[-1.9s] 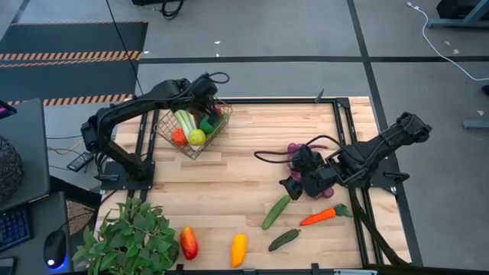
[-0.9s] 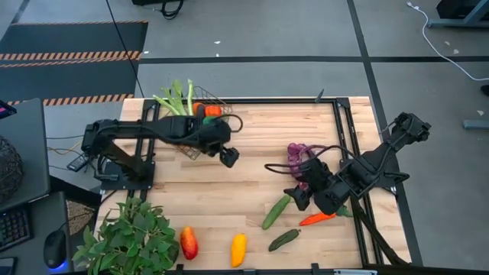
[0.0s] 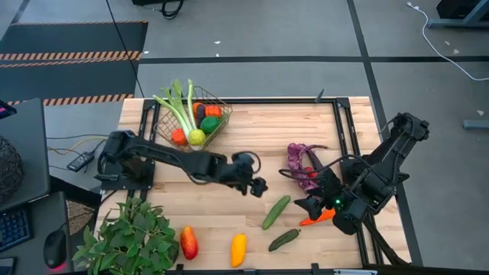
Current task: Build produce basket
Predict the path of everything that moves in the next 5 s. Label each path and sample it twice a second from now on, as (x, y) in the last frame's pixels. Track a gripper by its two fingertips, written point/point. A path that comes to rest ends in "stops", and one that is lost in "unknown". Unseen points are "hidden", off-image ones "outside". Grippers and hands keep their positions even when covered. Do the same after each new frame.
robot's left gripper: (252, 181)/(267, 188) (255, 187)/(271, 194) (259, 187)/(273, 196) (262, 190)/(275, 201) (264, 190)/(275, 206) (265, 189)/(275, 205) (262, 197)/(272, 214) (264, 201)/(275, 218) (268, 199)/(277, 217) (266, 195)/(273, 214) (262, 189)/(268, 208)
robot's right gripper: (295, 201)/(307, 192) (299, 201)/(312, 193) (301, 194)/(315, 187) (300, 183)/(314, 176) (300, 177)/(315, 171) stops

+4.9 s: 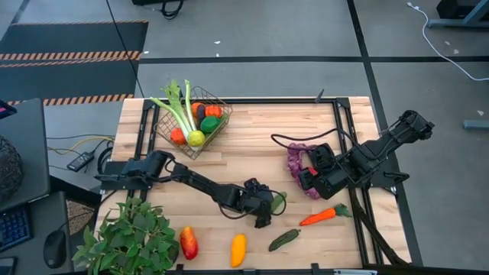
light green cucumber: (272, 208) (264, 199) (258, 194) (256, 192) (256, 192) (255, 192) (254, 186) (250, 158) (237, 125) (215, 114) (202, 115)
robot's left gripper: (263, 191)/(270, 209) (259, 181)/(264, 200) (252, 176)/(256, 196) (255, 179)/(256, 199) (258, 183)/(257, 202) (255, 183)/(253, 199) (251, 185)/(250, 191) (248, 156)/(249, 162) (235, 113)/(238, 118) (215, 101)/(220, 105) (202, 106)/(207, 110)
robot's right gripper: (299, 175)/(315, 169) (299, 176)/(315, 169) (299, 174)/(314, 167) (299, 174)/(314, 167) (299, 174)/(314, 166) (299, 172)/(314, 165) (300, 170)/(316, 162) (302, 168)/(318, 160) stops

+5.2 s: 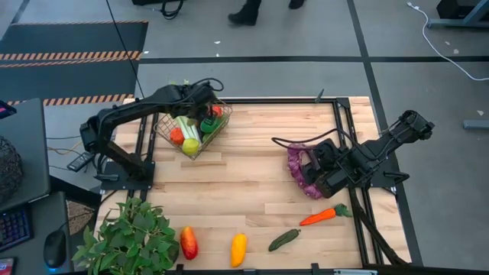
dark green cucumber: (284, 240) (284, 240) (284, 240) (284, 240) (284, 240) (284, 240) (284, 240) (284, 240) (283, 240) (280, 234) (270, 199)
robot's left gripper: (196, 109)/(202, 112) (187, 107)/(201, 111) (192, 108)/(206, 114) (193, 102)/(207, 108) (202, 119)/(216, 127) (206, 165)/(217, 177) (202, 179)/(212, 192) (197, 179)/(207, 192) (195, 176)/(205, 189) (196, 173)/(206, 186) (201, 146)/(213, 159)
robot's right gripper: (303, 166)/(319, 158) (302, 165)/(317, 158) (302, 166)/(317, 158) (300, 167)/(316, 159) (298, 187)/(313, 179) (293, 228)/(306, 217) (300, 252)/(301, 232) (295, 248)/(293, 229) (290, 244)/(289, 228) (287, 235)/(288, 230) (267, 198)/(269, 193)

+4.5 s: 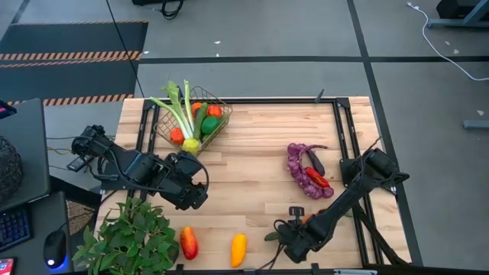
dark green cucumber: (280, 234) (270, 199) (259, 163) (248, 128) (248, 125) (242, 120) (212, 114) (193, 118) (189, 126) stops
robot's left gripper: (196, 173)/(206, 186) (201, 146)/(213, 159) (205, 115)/(219, 125) (231, 113)/(243, 122) (242, 112)/(253, 119) (244, 112)/(248, 114) (212, 106)/(217, 109) (184, 104)/(194, 108) (194, 123)/(208, 132) (215, 161)/(227, 172) (214, 193)/(226, 207)
robot's right gripper: (287, 235)/(288, 230) (267, 198)/(269, 193) (251, 152)/(254, 148) (250, 136)/(252, 133) (249, 133)/(251, 129) (249, 130)/(253, 125) (253, 143)/(261, 134) (253, 139)/(262, 131) (260, 155)/(268, 146) (272, 183)/(280, 174) (284, 208)/(291, 197)

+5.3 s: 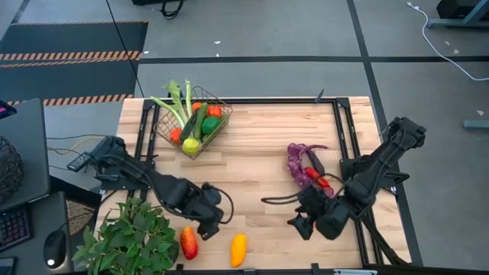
red-orange mango: (189, 243) (189, 243) (189, 243) (189, 243) (189, 243) (189, 243) (187, 243) (187, 243) (190, 238) (212, 217) (215, 215)
robot's left gripper: (201, 208)/(211, 224) (187, 224)/(189, 244) (200, 227)/(187, 243) (196, 231)/(184, 246) (192, 233)/(182, 247) (196, 232)/(184, 245) (194, 232)/(183, 245) (196, 231)/(185, 243) (197, 230)/(186, 241) (213, 212)/(208, 221) (216, 203)/(212, 216)
robot's right gripper: (288, 222)/(295, 211) (290, 230)/(298, 220) stops

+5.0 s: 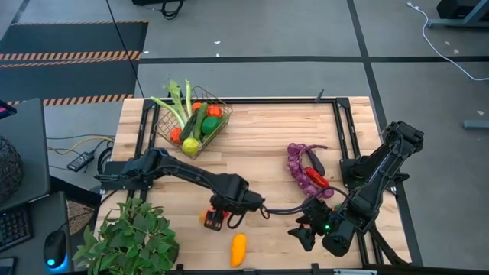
red-orange mango: (215, 215) (217, 218) (217, 218) (215, 219) (212, 208) (206, 180) (197, 146) (189, 112) (189, 117) (176, 130) (176, 131)
robot's left gripper: (216, 203)/(212, 216) (214, 198)/(222, 213) (222, 204)/(234, 216) (212, 211)/(226, 220) (210, 210)/(221, 219) (213, 154)/(221, 166) (196, 110)/(207, 120) (185, 103)/(198, 111) (187, 102)/(200, 115) (196, 124)/(213, 133) (209, 164)/(230, 170)
robot's right gripper: (289, 232)/(296, 222) (290, 230)/(298, 220) (297, 214)/(306, 203) (299, 217)/(305, 204) (306, 227)/(311, 212) (300, 217)/(308, 205) (294, 208)/(304, 198) (292, 203)/(302, 195) (291, 202)/(302, 195) (294, 207)/(304, 197) (298, 213)/(305, 201)

